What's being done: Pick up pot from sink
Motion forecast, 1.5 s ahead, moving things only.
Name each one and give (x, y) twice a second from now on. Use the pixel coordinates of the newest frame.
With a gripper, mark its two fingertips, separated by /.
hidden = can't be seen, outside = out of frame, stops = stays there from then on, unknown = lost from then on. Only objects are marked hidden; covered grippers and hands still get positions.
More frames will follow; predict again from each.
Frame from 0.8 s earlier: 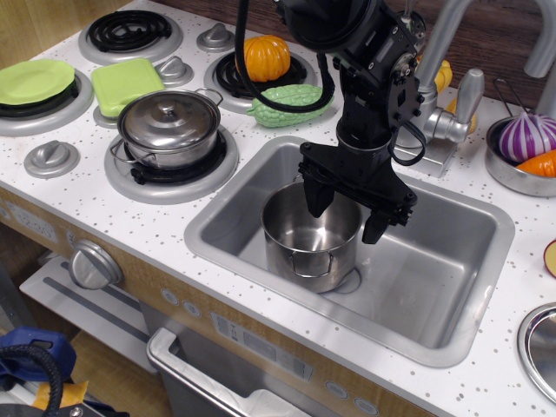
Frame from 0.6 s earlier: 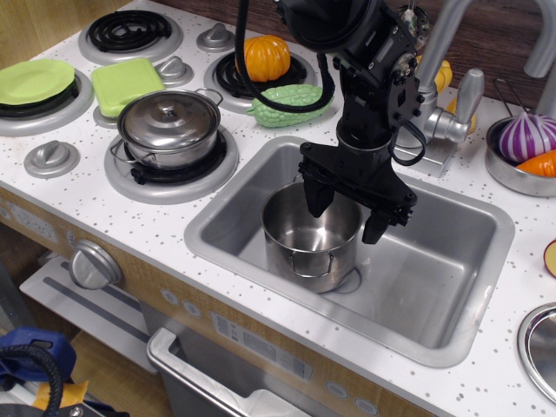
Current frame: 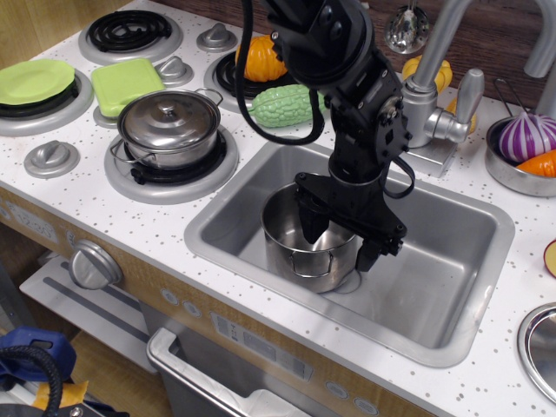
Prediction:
open steel pot: (311, 235) (310, 234) (303, 231) (303, 190)
black robot gripper: (311, 242)/(362, 270) (330, 257)/(348, 270) (335, 256)/(345, 264) (339, 217)/(348, 224)

